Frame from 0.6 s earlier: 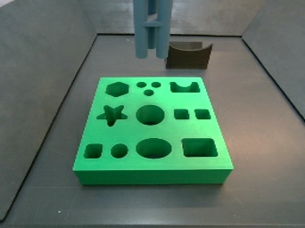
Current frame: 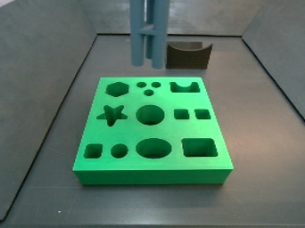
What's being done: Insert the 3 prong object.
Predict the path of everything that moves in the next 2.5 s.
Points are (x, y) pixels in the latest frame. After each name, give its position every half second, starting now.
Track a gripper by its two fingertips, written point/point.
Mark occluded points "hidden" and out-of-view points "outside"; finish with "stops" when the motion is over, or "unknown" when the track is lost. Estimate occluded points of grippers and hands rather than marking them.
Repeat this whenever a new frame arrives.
blue three-prong peg: (149, 22) (148, 30) (154, 27) (154, 36) (153, 44) (145, 54)
gripper: outside outside outside (161, 24)/(150, 17) (158, 31)/(150, 24) (152, 41)/(142, 34)

